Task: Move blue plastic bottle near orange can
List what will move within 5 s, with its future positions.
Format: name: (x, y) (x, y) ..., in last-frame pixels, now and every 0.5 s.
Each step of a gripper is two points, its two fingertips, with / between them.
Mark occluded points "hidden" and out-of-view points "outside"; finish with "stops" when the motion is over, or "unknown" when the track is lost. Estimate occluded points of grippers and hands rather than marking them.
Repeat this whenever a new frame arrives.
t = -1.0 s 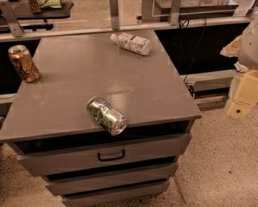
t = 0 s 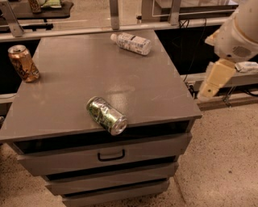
plastic bottle with white label: (132, 44) (132, 44) (132, 44) (132, 44) (132, 44) (132, 43) (131, 42) (130, 39) (127, 32) (119, 32) (102, 36)
robot gripper: (202, 99)/(206, 41) (177, 78)/(187, 31) (158, 65)/(172, 28) (146, 55)/(161, 27) (139, 53)/(154, 30) (135, 52)/(148, 33) (134, 50)/(144, 36) (133, 46)/(140, 35) (132, 40)/(138, 28) (124, 40)/(130, 28) (108, 44)/(114, 32)

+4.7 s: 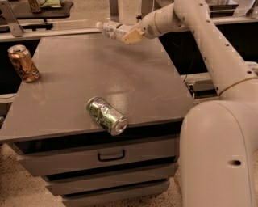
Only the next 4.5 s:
plastic bottle with white label: (116, 32) (95, 38) (75, 44) (61, 50) (48, 56) (50, 60) (52, 63) (54, 65) stops
robot gripper: (122, 40)/(128, 28) (101, 46)/(107, 34) (81, 52)/(87, 40) (67, 58)/(73, 45) (54, 64)/(60, 51) (56, 68)/(62, 55) (58, 71)/(64, 58) (60, 75)/(68, 57) (71, 72)/(84, 47) (83, 66)/(98, 40)

